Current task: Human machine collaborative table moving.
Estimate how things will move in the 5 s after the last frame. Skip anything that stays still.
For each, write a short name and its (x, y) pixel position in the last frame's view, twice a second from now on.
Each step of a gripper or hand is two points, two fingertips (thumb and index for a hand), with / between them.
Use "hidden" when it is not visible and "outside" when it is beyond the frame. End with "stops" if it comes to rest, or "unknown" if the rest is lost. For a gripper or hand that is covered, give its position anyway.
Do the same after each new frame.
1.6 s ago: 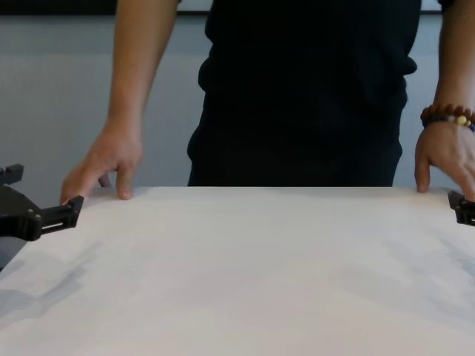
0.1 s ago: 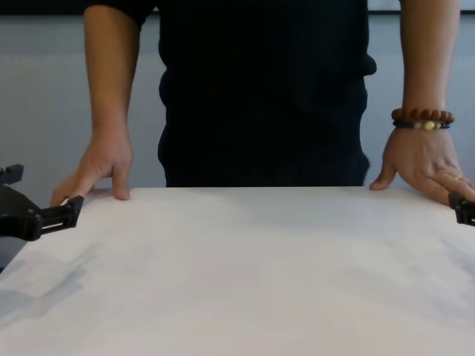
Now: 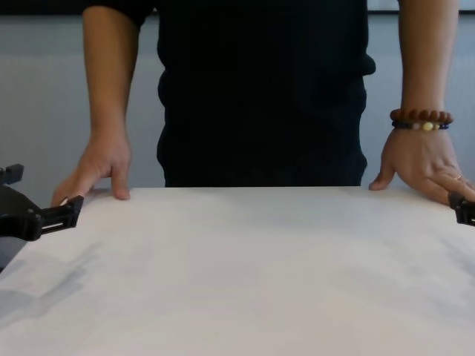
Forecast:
left gripper: (80, 199)/(21, 168) (75, 205)/(17, 168) (70, 211)/(13, 168) (33, 228)/(0, 178) outside outside outside outside outside (31, 335)/(36, 355) (41, 333)/(45, 355)
right gripper: (450, 194)/(474, 167) (438, 198)/(474, 170) (426, 202)/(474, 173) (425, 212)/(474, 182) (435, 262)/(474, 220) (472, 273)/(474, 234) outside outside outside outside outside

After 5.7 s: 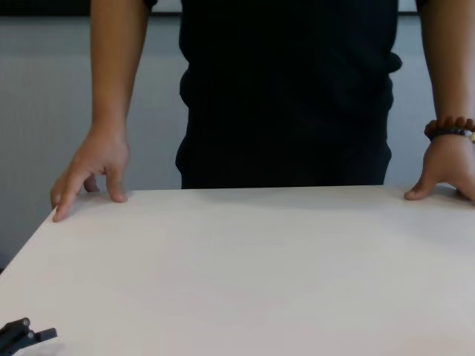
hand on the left: (120, 200)/(56, 220) (120, 201)/(53, 222) (120, 201)/(52, 222) (120, 200)/(54, 221) (120, 200)/(54, 221) (119, 200)/(53, 222) (118, 200)/(52, 222) (117, 201)/(50, 223) (116, 202)/(48, 223) (117, 201)/(41, 221) (119, 200)/(35, 218)
hand on the right: (407, 197)/(474, 209) (407, 196)/(474, 210) (407, 196)/(474, 210) (459, 78)/(474, 98) outside outside outside outside (406, 171)/(473, 202) (398, 179)/(472, 208) (389, 187)/(472, 215)

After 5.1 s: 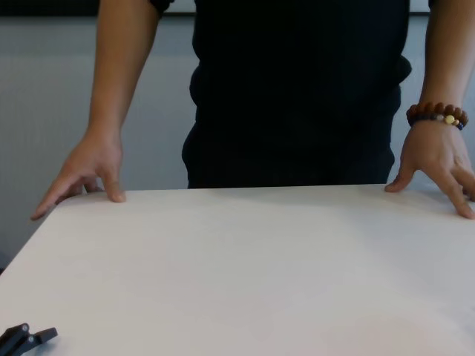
left gripper: (56, 332)/(59, 355) (56, 332)/(59, 355) (56, 332)/(59, 355) (55, 329)/(58, 355) (52, 324)/(56, 355) (55, 313)/(60, 355) (66, 308)/(67, 355) (62, 312)/(64, 355) stops
hand on the left: (119, 200)/(33, 218) (118, 198)/(61, 203) (121, 196)/(64, 200) (120, 196)/(64, 200) (119, 196)/(63, 201) stops

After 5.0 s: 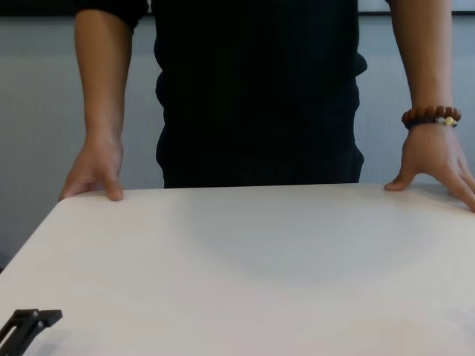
right gripper: outside outside outside outside outside (462, 307)/(464, 355) (458, 304)/(460, 355) (460, 293)/(462, 355) (462, 288)/(464, 355) (461, 290)/(463, 355) (460, 294)/(462, 355)

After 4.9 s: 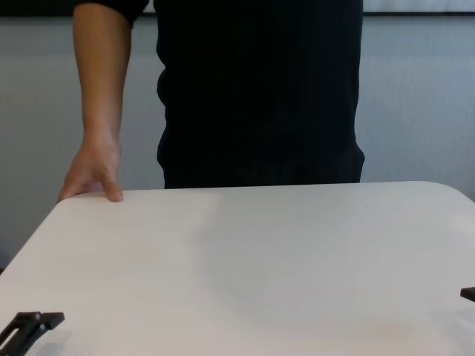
white table: (249, 271) (249, 271) (249, 271) (249, 271) (249, 271) (249, 271) (249, 271) (249, 271) (249, 271) (246, 270) (244, 259)
left gripper: (64, 316)/(65, 355) (67, 327)/(68, 355) (69, 338)/(70, 355) (69, 338)/(70, 355) (69, 338)/(70, 355) (69, 338)/(70, 355) (69, 338)/(70, 355) (69, 338)/(70, 355) (69, 338)/(70, 355) (65, 347)/(66, 355) (62, 327)/(63, 346)
right gripper: (461, 292)/(462, 355) (458, 305)/(461, 355) (456, 319)/(459, 355) (456, 320)/(459, 355) (456, 321)/(459, 355) (456, 321)/(459, 355) (456, 321)/(459, 355) (456, 321)/(459, 355) (456, 321)/(459, 355) (456, 322)/(459, 355) (452, 297)/(455, 332)
hand on the left: (117, 200)/(59, 204) (117, 200)/(59, 204) (117, 200)/(59, 205) (117, 200)/(55, 208) (102, 205)/(49, 214) (82, 212)/(46, 217) (78, 213)/(46, 217) (74, 213)/(47, 217) (69, 214)/(47, 216) (65, 214)/(41, 216) (55, 200)/(39, 204)
hand on the right: outside outside outside outside outside (473, 211)/(474, 211) (471, 210)/(474, 211) (468, 209)/(474, 210) (468, 209)/(474, 210) (465, 207)/(474, 208) (469, 194)/(474, 197)

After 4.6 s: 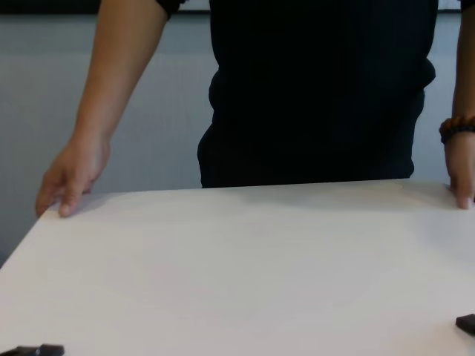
white table: (246, 270) (244, 256) (242, 239) (242, 214) (240, 206) (238, 197) (236, 188) (235, 182) (237, 182) (240, 188) (243, 194)
left gripper: (64, 349)/(65, 355) (61, 321)/(62, 344) (65, 294)/(65, 327) (93, 270)/(94, 299) (112, 258)/(112, 287) (126, 243)/(126, 272) (140, 228)/(139, 257) (156, 220)/(155, 248) (163, 220)/(160, 248) (167, 227)/(165, 253) (168, 236)/(167, 260)
right gripper: (456, 322)/(459, 355) (451, 291)/(454, 326) (444, 259)/(447, 294) (426, 228)/(429, 261) (416, 217)/(418, 250) (404, 206)/(407, 238) (393, 196)/(395, 226) (381, 188)/(384, 218) (376, 189)/(378, 218) (373, 200)/(375, 227) (370, 212)/(372, 239)
hand on the left: (64, 214)/(40, 217) (52, 196)/(39, 201) (43, 176)/(38, 185) (45, 158)/(37, 167) (43, 156)/(35, 164) (41, 151)/(31, 160) (38, 146)/(27, 155) (39, 139)/(28, 148) (42, 142)/(32, 151) (56, 146)/(45, 154) (63, 149)/(53, 156)
hand on the right: (465, 206)/(474, 208) (470, 191)/(474, 194) (474, 173)/(474, 178) (472, 150)/(474, 155) (463, 145)/(471, 149) (449, 138)/(457, 142) (435, 131)/(442, 135) (425, 124)/(433, 128) (419, 123)/(427, 127) (421, 133)/(429, 137) (421, 143)/(429, 146)

